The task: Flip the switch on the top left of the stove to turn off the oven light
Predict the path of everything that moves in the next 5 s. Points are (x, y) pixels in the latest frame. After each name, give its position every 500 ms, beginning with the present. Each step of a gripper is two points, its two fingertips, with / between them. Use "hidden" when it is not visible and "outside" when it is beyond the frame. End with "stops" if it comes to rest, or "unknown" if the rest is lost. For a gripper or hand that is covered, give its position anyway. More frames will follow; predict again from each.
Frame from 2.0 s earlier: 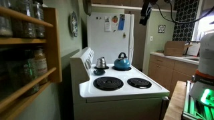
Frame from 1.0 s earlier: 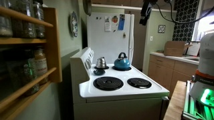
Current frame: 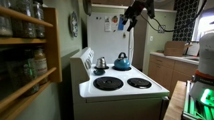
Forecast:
gripper: (128, 32)/(124, 26) (116, 43)/(112, 38) (105, 47)/(104, 45) (100, 54)/(100, 54) (100, 53)/(100, 53) (97, 55)/(97, 55) (93, 59)/(93, 59) (91, 61)/(91, 61) stops

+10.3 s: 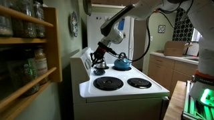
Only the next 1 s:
gripper: (92, 67)/(92, 67) (98, 63)/(94, 61) (116, 48)/(109, 44)

